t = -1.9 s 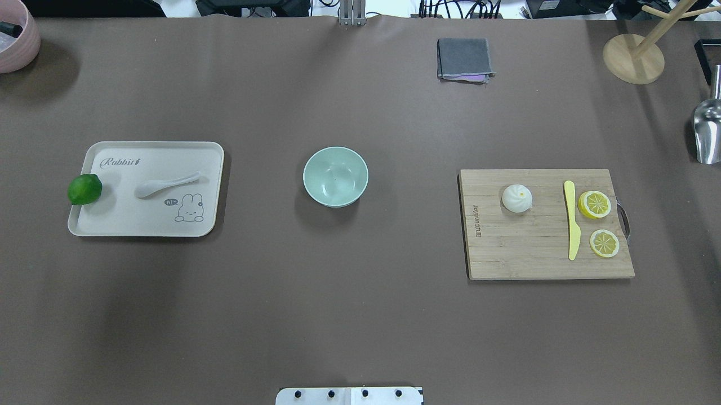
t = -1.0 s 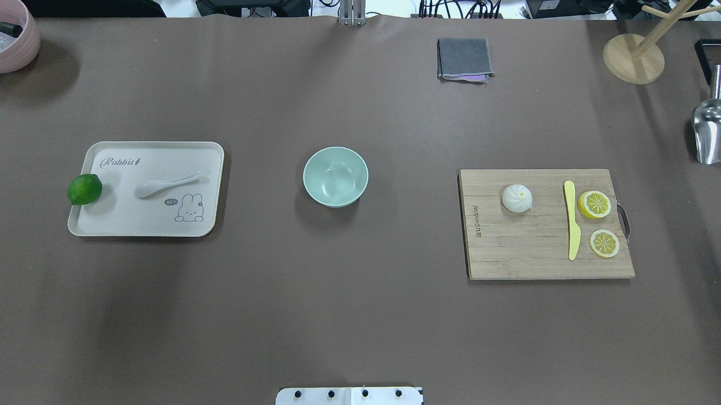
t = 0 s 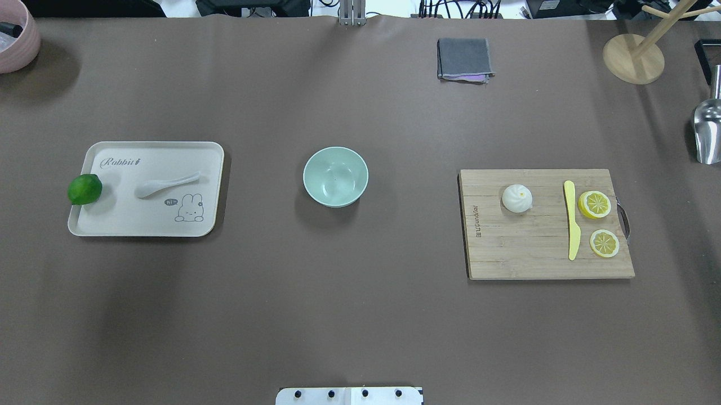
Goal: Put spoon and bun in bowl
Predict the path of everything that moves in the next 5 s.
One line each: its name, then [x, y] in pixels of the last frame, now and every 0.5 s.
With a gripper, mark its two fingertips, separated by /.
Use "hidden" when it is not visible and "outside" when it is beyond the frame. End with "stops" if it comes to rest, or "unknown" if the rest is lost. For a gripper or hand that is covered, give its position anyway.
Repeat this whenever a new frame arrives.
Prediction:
robot's left gripper: outside outside outside outside outside outside [21, 97]/[53, 112] [133, 117]/[160, 140] [152, 123]/[176, 149] [140, 123]/[166, 149] [162, 145]/[185, 173]
robot's right gripper: outside outside outside outside outside outside outside outside [718, 126]/outside [715, 123]/outside [714, 122]/outside

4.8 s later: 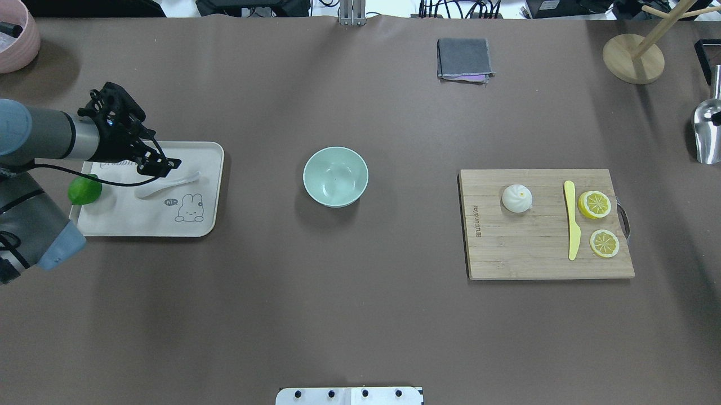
white soup spoon: [164, 185] [164, 185] [164, 185] [164, 185] [164, 185] [164, 184] [161, 180] [151, 167] [154, 142] [168, 117] [253, 119]
robot's left gripper: [154, 135]/[177, 162] [160, 157]/[182, 185] [153, 162]/[173, 191] [147, 165]/[167, 194] [148, 167]/[166, 194] [150, 170]/[165, 193] [153, 176]/[162, 189] [142, 169]/[149, 179] [142, 136]/[150, 145] [155, 118]/[164, 126] [248, 122]/[259, 127]
robot's right gripper: [714, 122]/outside [712, 122]/outside [711, 123]/outside [709, 125]/outside [703, 127]/outside [700, 125]/outside [692, 118]/outside [676, 113]/[714, 118] [634, 111]/[672, 113] [539, 137]/[581, 141] [507, 177]/[547, 181]

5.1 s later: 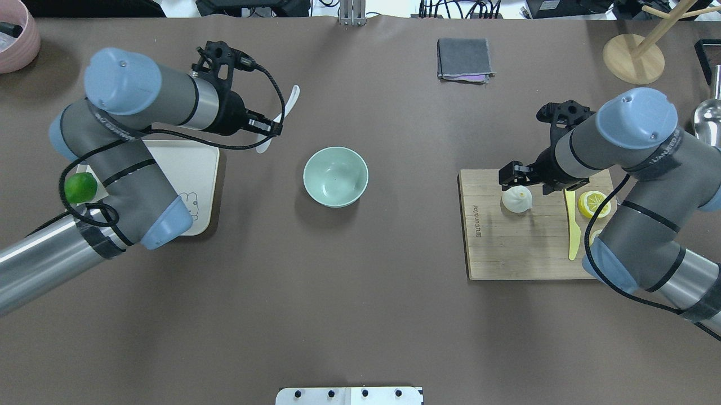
white soup spoon: [277, 121] [311, 129] [335, 144] [350, 153] [340, 165] [340, 169] [342, 172] stops
white steamed bun: [517, 198] [517, 198] [523, 184] [524, 164] [518, 156] [507, 147] [496, 138] [467, 122] [406, 130] [348, 157] [334, 164]
robot's left gripper: [265, 125]/[277, 129] [300, 133]/[312, 138] [327, 147]/[339, 152] [339, 156]/[351, 161] [330, 167]/[342, 172] [323, 164]/[335, 169] [310, 150]/[345, 165] [266, 113]/[302, 124] [186, 84]/[223, 90] [154, 87]/[190, 97] [151, 87]/[188, 96]
robot's right gripper: [504, 185]/[543, 188] [506, 199]/[531, 201] [520, 188]/[526, 188] [523, 166]/[528, 167] [518, 158]/[522, 159] [513, 154]/[518, 155] [511, 151]/[515, 151] [466, 120]/[471, 122] [407, 124]/[412, 125] [345, 155]/[350, 156] [335, 162]/[343, 164]

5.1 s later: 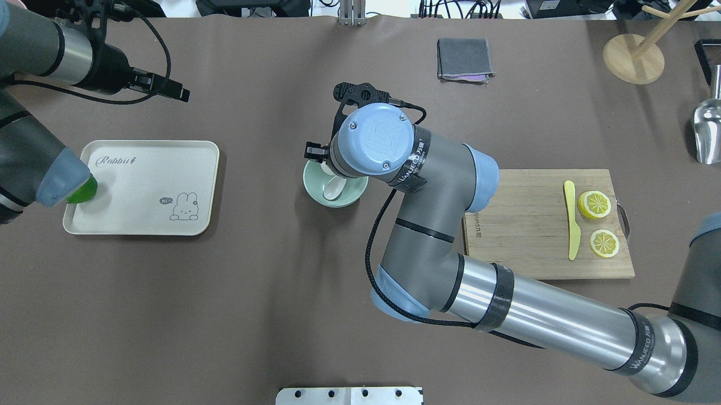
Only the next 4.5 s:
white steamed bun: [332, 165] [326, 179] stops
robot's left gripper: [151, 87]/[187, 96] [151, 87]/[187, 96] [144, 77]/[181, 87] [71, 65]/[111, 76] outside/[10, 92] outside outside outside outside outside
robot's right gripper: [332, 161]/[345, 163] [318, 147]/[363, 158] [369, 130]/[415, 139] [480, 135]/[527, 139] [623, 134]/[672, 127] outside outside outside stops

